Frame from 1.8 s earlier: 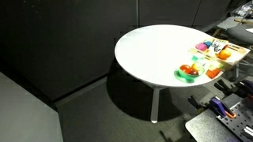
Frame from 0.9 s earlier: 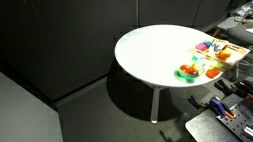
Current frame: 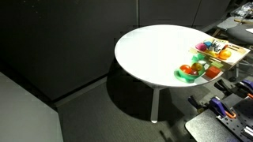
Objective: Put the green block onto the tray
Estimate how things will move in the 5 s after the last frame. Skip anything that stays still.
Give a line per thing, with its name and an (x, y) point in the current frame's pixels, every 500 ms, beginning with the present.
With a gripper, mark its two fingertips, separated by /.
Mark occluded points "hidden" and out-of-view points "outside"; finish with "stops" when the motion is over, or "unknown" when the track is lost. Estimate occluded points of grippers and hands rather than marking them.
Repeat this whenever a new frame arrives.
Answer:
gripper: (250, 3)/(237, 5) (235, 13)/(222, 16) (230, 16)/(217, 19) (230, 16)/(217, 19) (225, 25)/(213, 28) (216, 32)/(204, 35) (208, 37)/(197, 39) (205, 42)/(193, 44) (205, 46)/(193, 48) (205, 50)/(194, 52) (205, 51)/(194, 53)

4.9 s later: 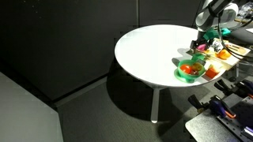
green block: (198, 58) (198, 58) (198, 58) (198, 58) (198, 58) (198, 57) (199, 53) (206, 48) (217, 44) (225, 44) (233, 44)
gripper: (205, 51)/(194, 53) (204, 52)/(193, 54) (204, 53)/(193, 56) (203, 53)/(193, 57) (201, 55)/(193, 58) (200, 55)/(194, 57) (201, 50)/(195, 52) (208, 46)/(202, 48) (220, 42)/(213, 44) (230, 41)/(223, 43) (237, 42)/(230, 44)

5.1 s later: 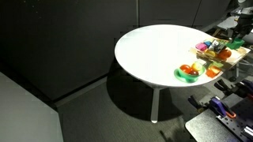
green block: (235, 44) (238, 41) (241, 38) (242, 38) (242, 39) (234, 47) (232, 49) stops
gripper: (238, 42)/(231, 43) (242, 38)/(234, 39) (247, 36)/(238, 37) (248, 35)/(240, 36) (246, 37)/(238, 38) (248, 36)/(237, 38) (248, 34)/(235, 37) (243, 32)/(230, 35) (241, 32)/(229, 36) (244, 33)/(233, 38) (248, 32)/(237, 38)

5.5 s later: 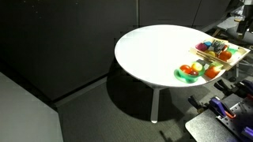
gripper: (251, 32)/(241, 39) outside/(246, 36) outside/(249, 33) outside/(246, 33) (244, 29)/(235, 34) (235, 34)/(226, 39) (230, 40)/(219, 45) (227, 38)/(213, 43) (238, 36)/(224, 43) (247, 33)/(232, 40) (247, 32)/(232, 39)

